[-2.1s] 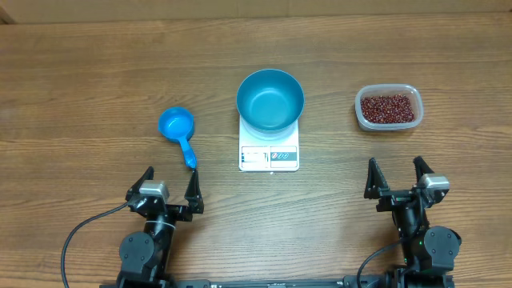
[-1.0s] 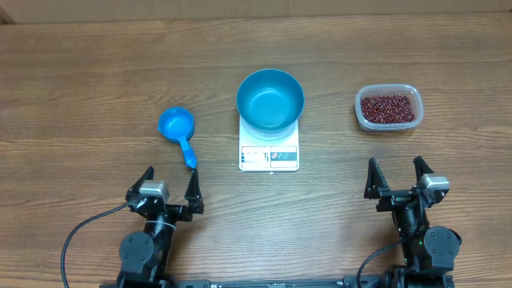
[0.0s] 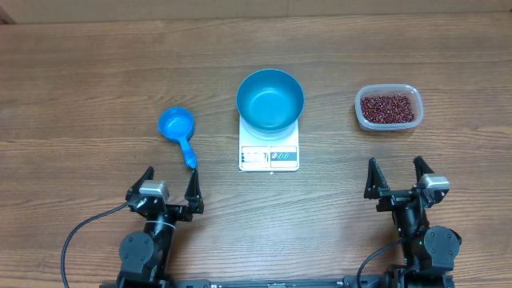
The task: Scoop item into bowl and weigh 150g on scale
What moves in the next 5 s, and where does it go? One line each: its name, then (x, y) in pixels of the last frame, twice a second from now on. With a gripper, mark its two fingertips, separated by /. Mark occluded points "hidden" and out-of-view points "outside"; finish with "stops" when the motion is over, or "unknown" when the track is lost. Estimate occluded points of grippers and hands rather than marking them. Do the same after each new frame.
blue measuring scoop: (178, 131) (178, 131) (178, 131) (178, 131) (178, 131) (178, 131) (178, 131) (178, 131) (179, 132) (184, 132) (187, 114)
robot's left gripper: (154, 168)/(195, 171) (154, 168)/(195, 171) (158, 167)/(199, 173) (151, 162)/(195, 168) (153, 148)/(197, 154) (170, 113)/(213, 120) (187, 118)/(224, 124) (157, 96)/(187, 97) (160, 117)/(176, 119) (171, 125)/(171, 125) (170, 107)/(170, 107)

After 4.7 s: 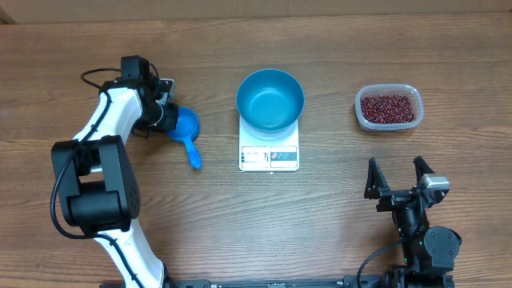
blue measuring scoop: (185, 131) (188, 102) (215, 98) (231, 100) (257, 102) (270, 101) (280, 103) (286, 106) (288, 107) (291, 108) (295, 109)
robot's left gripper: (171, 125)/(171, 125) (171, 103)/(171, 102) (200, 101)/(200, 101) (213, 103)/(213, 103) (240, 103)/(240, 103) (256, 111)/(256, 111) (261, 114)/(261, 114) (270, 119)/(270, 118) (270, 119)/(270, 119) (273, 121)/(273, 120) (264, 133)/(284, 111)
robot's right gripper: (373, 160)/(415, 158) (373, 160)/(415, 158) (363, 163)/(402, 155) (352, 164)/(385, 144) (346, 114)/(367, 115) (335, 100)/(346, 114) (315, 107)/(323, 114) (313, 111)/(318, 115) (313, 111)/(318, 115) (315, 111)/(316, 112) (319, 111)/(319, 111)

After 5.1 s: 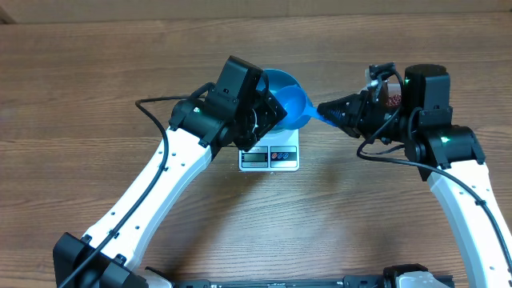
blue measuring scoop: (296, 109) (366, 107) (386, 108) (386, 109) (387, 110) (387, 112) stops
robot's left gripper: (262, 132)/(284, 111) (255, 121)/(279, 118) (292, 144)/(292, 144) (283, 157)/(283, 157) (282, 150)/(282, 150) (282, 150)/(282, 150) (284, 151)/(284, 151) (279, 151)/(279, 151) (276, 152)/(276, 152) stops
robot's right gripper: (322, 110)/(322, 110) (388, 111)/(389, 111) (406, 112)/(406, 112) (406, 113)/(406, 114) (407, 114)/(407, 114) stops

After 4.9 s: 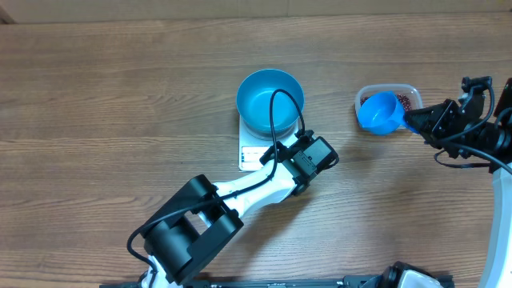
robot's left gripper: (275, 154)/(275, 154) (275, 155)/(275, 155) (274, 154)/(274, 154) (292, 155)/(292, 155) (295, 162)/(295, 162) (276, 151)/(277, 151) (278, 155)/(278, 155) stops

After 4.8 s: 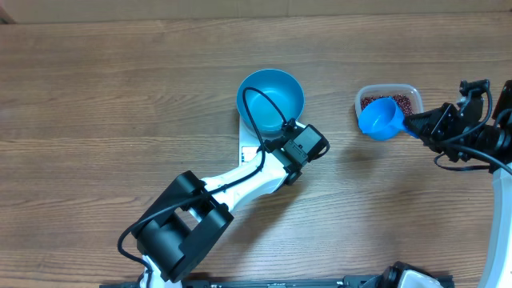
robot's left gripper: (275, 155)/(275, 155) (275, 153)/(275, 153) (277, 154)/(277, 155) (297, 148)/(297, 148) (275, 110)/(276, 110) (248, 110)/(250, 111) (221, 98)/(244, 109) (212, 103)/(248, 120) (204, 104)/(242, 124) (198, 150)/(235, 168) (202, 159)/(237, 174)

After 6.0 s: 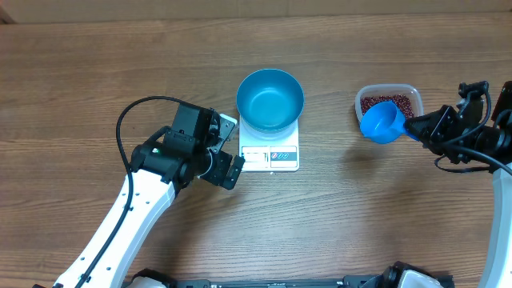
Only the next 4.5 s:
blue measuring scoop: (387, 124) (387, 124) (387, 125) (387, 125) (387, 125) (387, 125) (387, 125) (386, 128) (384, 134) (384, 134)
robot's left gripper: (205, 152)/(240, 169) (209, 136)/(245, 154) (196, 120)/(237, 132) (200, 160)/(241, 170) (215, 165)/(251, 182) stops
robot's right gripper: (406, 125)/(406, 125) (406, 126)/(406, 126) (406, 127)/(406, 127) (406, 127)/(406, 127) (406, 127)/(406, 127) (406, 127)/(406, 127) (406, 127)/(406, 127) (405, 128)/(405, 128) (403, 135)/(403, 135) (403, 135)/(403, 135)

